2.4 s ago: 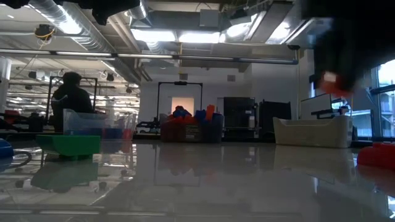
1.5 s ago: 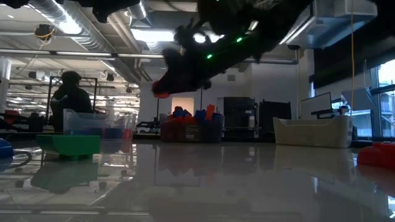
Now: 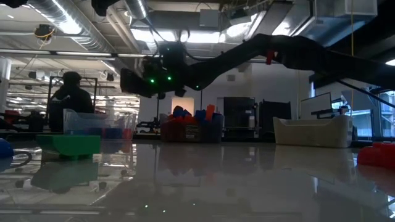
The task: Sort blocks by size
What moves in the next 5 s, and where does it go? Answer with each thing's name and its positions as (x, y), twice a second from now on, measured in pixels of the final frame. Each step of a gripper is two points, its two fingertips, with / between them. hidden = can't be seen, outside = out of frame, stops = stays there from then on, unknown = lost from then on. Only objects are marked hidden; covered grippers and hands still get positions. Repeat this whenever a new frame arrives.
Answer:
robot's left gripper: outside outside outside outside outside (158, 21)/(155, 11) (161, 23)/(159, 13) stops
robot's right gripper: (126, 83)/(132, 86) (126, 86)/(135, 90) (123, 78)/(134, 83) (156, 35)/(165, 38) outside outside (377, 19)/(368, 28) outside outside outside outside

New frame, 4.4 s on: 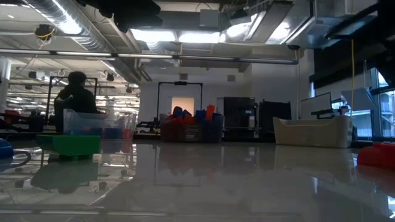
small red block: hidden hidden hidden hidden (252, 41) (182, 68) (129, 86) (118, 92) (112, 118) (100, 125) (94, 125)
robot's left gripper: (162, 22)/(159, 13) (162, 22)/(159, 12) (162, 22)/(159, 12) (155, 2)/outside outside outside outside outside outside outside outside
robot's right gripper: outside outside outside outside (229, 33)/(234, 41) (155, 68)/(161, 71) (127, 80)/(134, 83) (117, 84)/(124, 86) (118, 89)/(128, 93) (125, 70)/(137, 73) (170, 15)/(178, 21)

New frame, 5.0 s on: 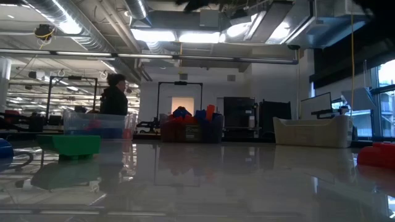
small red block: hidden hidden hidden hidden hidden hidden hidden hidden (262, 41) (202, 56) (150, 81)
robot's left gripper: outside (166, 16)/(164, 6) (165, 43)/(164, 35) (165, 43)/(164, 35) (164, 45)/(163, 37) (165, 45)/(163, 37) (165, 44)/(163, 37) (162, 32)/(160, 23) outside outside outside
robot's right gripper: (174, 10)/(182, 17) outside outside outside outside outside outside outside (333, 44)/(321, 49) (197, 58)/(200, 59) (141, 82)/(147, 83)

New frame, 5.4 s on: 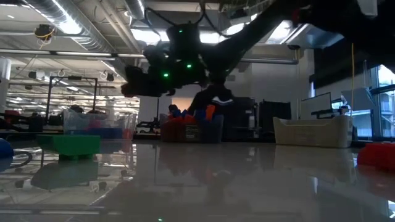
small red block: (128, 91) hidden (124, 110) (121, 129) (120, 133) stops
robot's left gripper: outside outside outside outside outside outside outside outside (181, 23)/(177, 12) stops
robot's right gripper: (126, 89)/(133, 90) (112, 81)/(120, 83) (121, 93)/(130, 96) (118, 100)/(131, 103) (142, 57)/(152, 60) (195, 30)/(200, 35) outside/(250, 9) (393, 22)/(381, 29) outside outside outside

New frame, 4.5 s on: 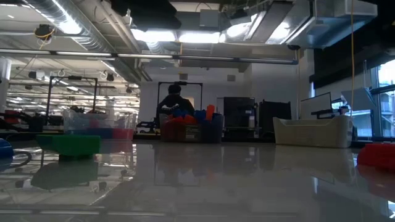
small blue block: hidden hidden hidden hidden (248, 51) (180, 65) (126, 82) (116, 90) (118, 102) (121, 120) (120, 132)
robot's left gripper: (180, 26)/(175, 16) (180, 25)/(176, 14) (181, 24)/(176, 14) (179, 20)/(174, 10) outside outside outside outside outside outside outside
robot's right gripper: outside outside outside outside (313, 57)/(318, 62) (179, 60)/(187, 63) (126, 79)/(133, 82) (116, 82)/(123, 85) (121, 91)/(128, 94) (118, 90)/(130, 96) (132, 58)/(143, 62)

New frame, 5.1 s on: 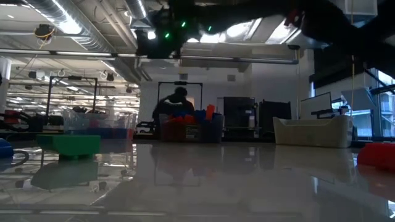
robot's left gripper: outside outside (151, 12)/outside outside (153, 39)/(148, 24) (151, 40)/(146, 25) (152, 39)/(147, 24) (152, 38)/(147, 23) (152, 38)/(147, 23) (153, 36)/(148, 20) (158, 16)/outside
robot's right gripper: (137, 54)/(148, 57) (186, 16)/(192, 19) (241, 0)/(241, 5) (313, 9)/(309, 15) (360, 36)/(352, 41) outside outside outside outside outside (310, 49)/(307, 54)

